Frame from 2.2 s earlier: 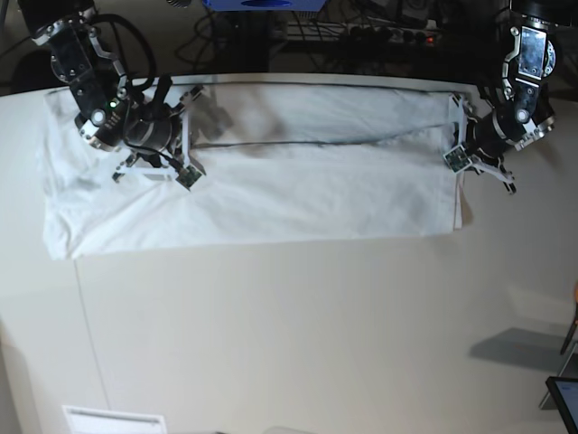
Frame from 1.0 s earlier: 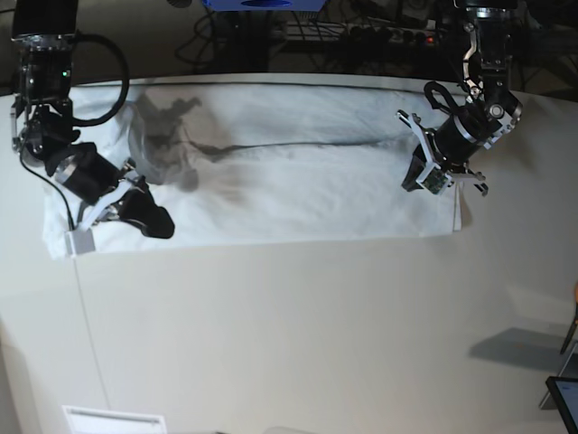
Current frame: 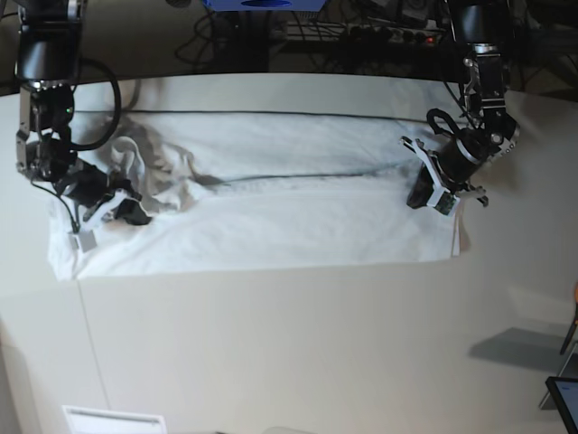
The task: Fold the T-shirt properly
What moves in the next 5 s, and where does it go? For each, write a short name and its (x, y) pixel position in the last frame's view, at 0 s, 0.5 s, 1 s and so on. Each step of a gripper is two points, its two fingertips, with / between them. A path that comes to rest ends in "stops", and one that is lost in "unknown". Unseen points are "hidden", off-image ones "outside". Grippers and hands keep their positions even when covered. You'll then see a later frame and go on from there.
white T-shirt: (249, 192) (251, 194) (252, 194) (252, 194) (252, 194) (252, 194) (252, 194) (248, 193) (234, 193) (217, 194) (205, 195)
robot's left gripper: (414, 193)/(412, 192) (418, 195)/(417, 194) (547, 179)/(539, 178) (538, 159)/(517, 162) (491, 166)/(471, 168) (461, 183)/(443, 186) (445, 179)/(441, 179) (439, 195)/(434, 192) (381, 205)/(377, 201) (300, 200)/(295, 195) (281, 186)/(276, 181)

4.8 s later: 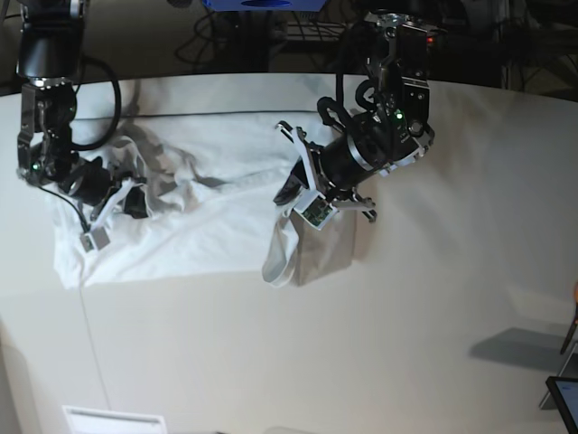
robot's left gripper: (283, 196)/(278, 191) (280, 184)/(276, 180) (271, 192)/(257, 178) (232, 207)/(214, 184) (267, 215)/(267, 214) (312, 172)/(311, 172) (319, 195)/(319, 195) (457, 210)/(457, 210) (509, 158)/(509, 157) stops
robot's right gripper: (156, 210)/(156, 210) (156, 210)/(156, 210) (167, 207)/(167, 207) (169, 207)/(169, 207) (169, 207)/(168, 207) (168, 208)/(167, 208) (194, 208)/(183, 218) (285, 132)/(285, 133) (331, 142)/(331, 142) (294, 132)/(293, 132) (282, 138)/(282, 139)

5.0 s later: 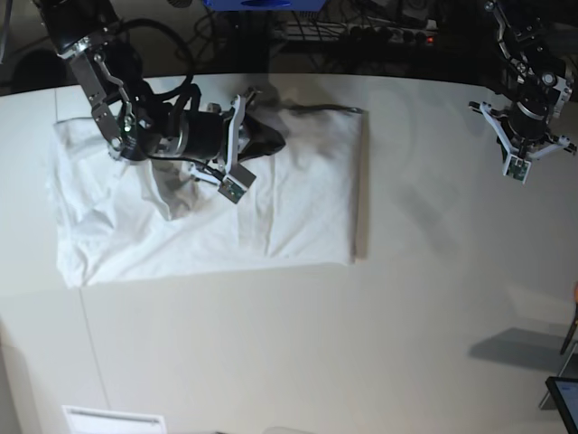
white T-shirt: (204, 192) (204, 192) (204, 192) (204, 192) (204, 192) (214, 192) (255, 191) stops
robot's left gripper: (507, 155)/(507, 155) (501, 154)/(501, 154) (500, 153)/(500, 153) (411, 179)/(411, 179) (360, 210)/(359, 210) (363, 182)/(363, 182) (420, 189)/(420, 189) (481, 185)/(481, 185) (496, 164)/(496, 164) (454, 172)/(454, 172) (416, 195)/(416, 195)
robot's right gripper: (282, 138)/(282, 139) (289, 209)/(288, 209) (266, 225)/(266, 226) (257, 227)/(257, 227) (171, 242)/(170, 242) (82, 228)/(82, 228) (60, 211)/(59, 211) (78, 196)/(65, 199) (78, 193)/(67, 193) (88, 198)/(56, 197) (115, 203)/(91, 200)

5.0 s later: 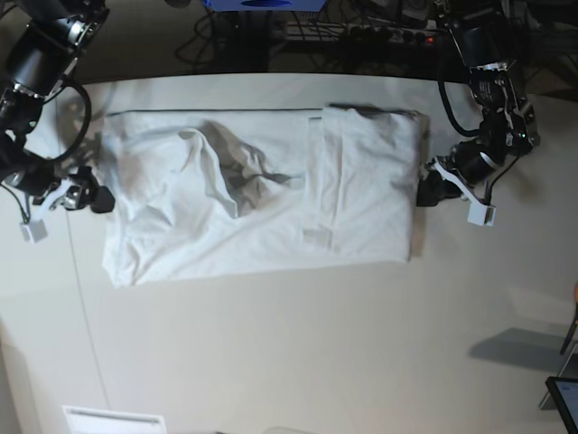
white T-shirt: (258, 191) (256, 191) (243, 189) (225, 194) (218, 203) (228, 205) (237, 205) (243, 204) (246, 201) (246, 196) (246, 194)
robot's left gripper: (416, 195)/(416, 195) (389, 203)/(388, 203) (376, 205)/(376, 205) (356, 204)/(356, 204) (320, 214)/(320, 214) (297, 216)/(297, 216) (297, 216)/(297, 216) (296, 216)/(296, 216) (296, 216)/(296, 216) (301, 216)/(301, 215) (333, 219)/(333, 219)
robot's right gripper: (115, 203)/(91, 200) (153, 198)/(130, 198) (159, 191)/(145, 192) (134, 200)/(132, 200) (142, 233)/(139, 233) (188, 221)/(185, 222) (227, 206)/(223, 207) (252, 205)/(249, 206) (280, 195)/(269, 202) (314, 191)/(299, 202) (334, 183)/(303, 210)

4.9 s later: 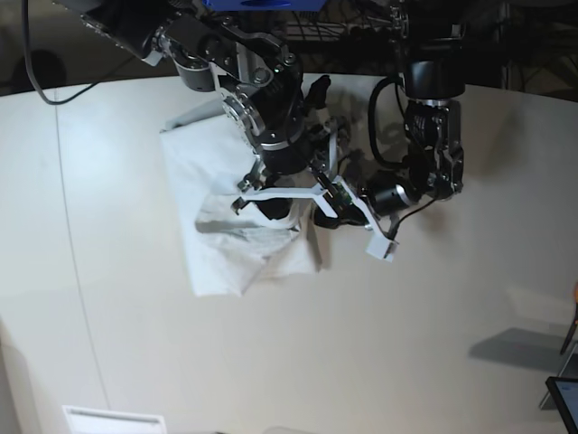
robot's left gripper: (320, 215)/(320, 215) (353, 215)/(353, 215) (394, 206)/(393, 206) (423, 203)/(423, 203) (422, 202)/(422, 202) (422, 198)/(421, 198) stops
robot's right gripper: (329, 183)/(298, 209) (341, 181)/(313, 212) (254, 254)/(222, 267) (212, 219)/(212, 220) (226, 195)/(225, 195) (267, 217)/(267, 217) (282, 245)/(282, 245) (313, 248)/(312, 249) (305, 271)/(304, 271) (250, 208)/(249, 208) (239, 214)/(238, 215)

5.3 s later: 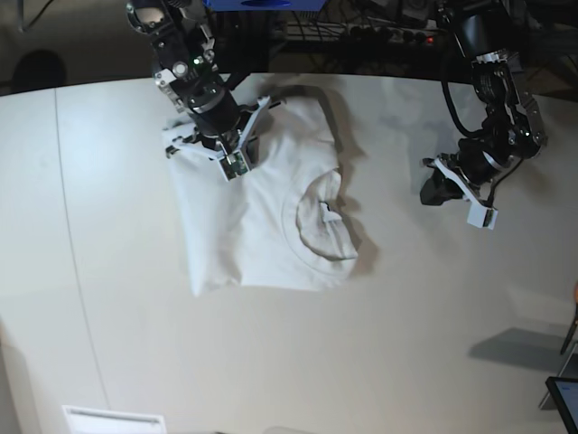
white T-shirt: (256, 199) (256, 199) (256, 199) (258, 199) (257, 201) (255, 203) (255, 204) (256, 212) (247, 226) (219, 235) (209, 240)
robot's left gripper: (420, 196)/(420, 196) (420, 198)/(420, 198) (419, 195)/(419, 195) (420, 195)/(420, 195) (394, 184)/(394, 184) (364, 159)/(364, 159) (293, 169)/(293, 168) (292, 158)/(292, 157) (322, 224)/(321, 224) (267, 267)/(267, 267) (243, 309)/(243, 309)
robot's right gripper: (255, 160)/(254, 160) (277, 160)/(276, 160) (241, 229)/(241, 229) (234, 226)/(233, 226) (217, 253)/(217, 253) (146, 224)/(146, 224) (128, 194)/(128, 194) (127, 188)/(127, 189) (134, 166)/(134, 166) (135, 182)/(135, 182) (126, 204)/(126, 204)

